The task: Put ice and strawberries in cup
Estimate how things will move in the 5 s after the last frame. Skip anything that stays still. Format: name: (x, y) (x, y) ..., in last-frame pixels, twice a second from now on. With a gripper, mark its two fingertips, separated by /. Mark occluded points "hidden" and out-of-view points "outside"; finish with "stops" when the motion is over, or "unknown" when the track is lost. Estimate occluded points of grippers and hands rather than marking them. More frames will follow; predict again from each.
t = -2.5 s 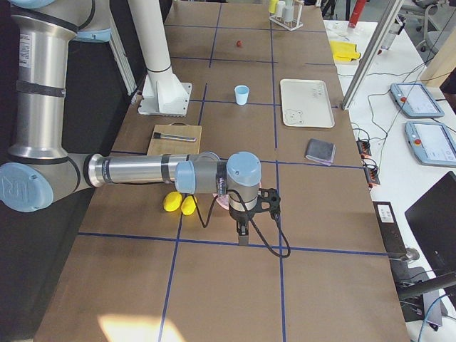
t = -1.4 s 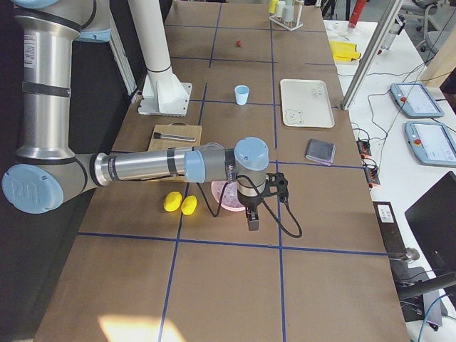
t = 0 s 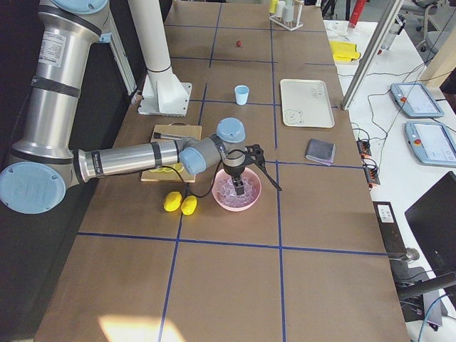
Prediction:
clear ice cube: (236, 197) (236, 197) (236, 197) (236, 197) (236, 197) (236, 197) (235, 195) (234, 192) (241, 157) (249, 122) (250, 97)
robot's right gripper: (233, 175)/(238, 194) (230, 183)/(234, 200) (229, 184)/(234, 199) (231, 183)/(235, 197) (231, 184)/(235, 198) (231, 187)/(234, 199) (232, 190)/(233, 194) (231, 186)/(232, 191) (243, 169)/(244, 173) (255, 128)/(257, 132) (246, 88)/(246, 92)

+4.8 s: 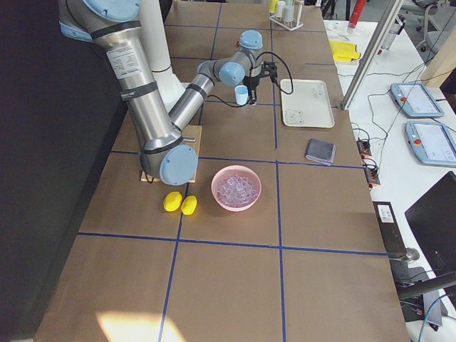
clear ice cube: (253, 103) (246, 90) (242, 81) hidden hidden hidden hidden hidden hidden hidden hidden
robot's right gripper: (252, 104)/(253, 107) (241, 79)/(242, 82) (241, 80)/(241, 83) (241, 85)/(241, 88) (240, 82)/(241, 90) (240, 78)/(241, 89) (243, 81)/(246, 92) (247, 102)/(254, 115) (247, 130)/(256, 145) (244, 148)/(255, 163) (244, 158)/(253, 175)

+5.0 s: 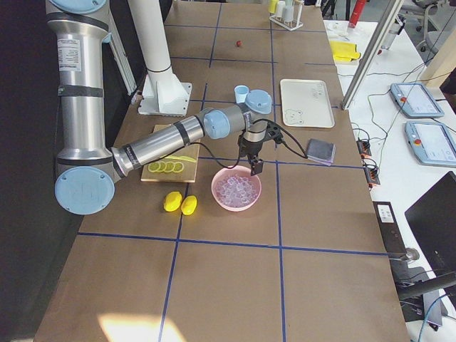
clear ice cube: (242, 190) (242, 190) (242, 190) (242, 190) (242, 189) (242, 188) (241, 182) (242, 160) (245, 127) (248, 95) (243, 85)
robot's right gripper: (244, 159)/(254, 176) (251, 169)/(257, 187) (242, 174)/(248, 190) (237, 178)/(242, 194) (236, 181)/(240, 193) (237, 184)/(239, 188) (237, 176)/(238, 180) (246, 162)/(247, 167) (256, 130)/(257, 135) (248, 94)/(249, 98) (241, 79)/(241, 82)

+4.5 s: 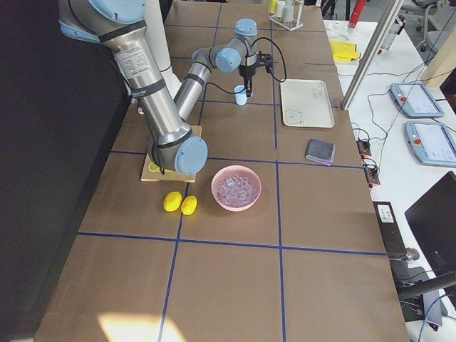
clear ice cube: (249, 95) (243, 85) (240, 84) (238, 89) hidden hidden hidden hidden hidden hidden hidden
robot's right gripper: (249, 95)/(249, 99) (241, 79)/(241, 82) (239, 83)/(239, 86) (239, 86)/(239, 89) (238, 85)/(238, 90) (240, 78)/(240, 89) (247, 81)/(249, 92) (250, 102)/(256, 115) (253, 130)/(262, 145) (248, 150)/(257, 167) (243, 158)/(250, 175)

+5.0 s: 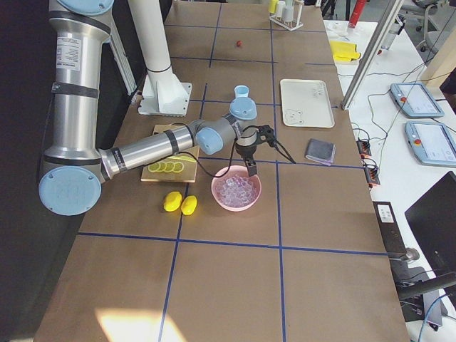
clear ice cube: (234, 186) (234, 186) (234, 186) (234, 186) (234, 186) (234, 186) (233, 184) (237, 176) (243, 167) (246, 153) (244, 127)
robot's right gripper: (243, 159)/(249, 176) (234, 165)/(240, 181) (231, 169)/(236, 184) (229, 171)/(234, 185) (228, 173)/(233, 186) (228, 175)/(232, 187) (229, 178)/(231, 184) (229, 173)/(231, 178) (237, 165)/(239, 170) (253, 141)/(255, 146) (251, 98)/(252, 102)

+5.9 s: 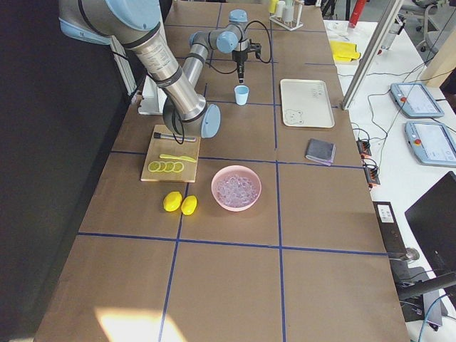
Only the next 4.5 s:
robot's left gripper: outside outside outside outside outside outside outside/(258, 2) (257, 3)/(254, 10) (250, 16)/(248, 22) (245, 30)/(243, 37)
robot's right gripper: (241, 79)/(241, 82) (240, 82)/(240, 87) (242, 76)/(242, 86) (259, 75)/(261, 86) (280, 93)/(287, 107) (276, 145)/(290, 162) (238, 202)/(246, 227) (226, 219)/(230, 245) stops

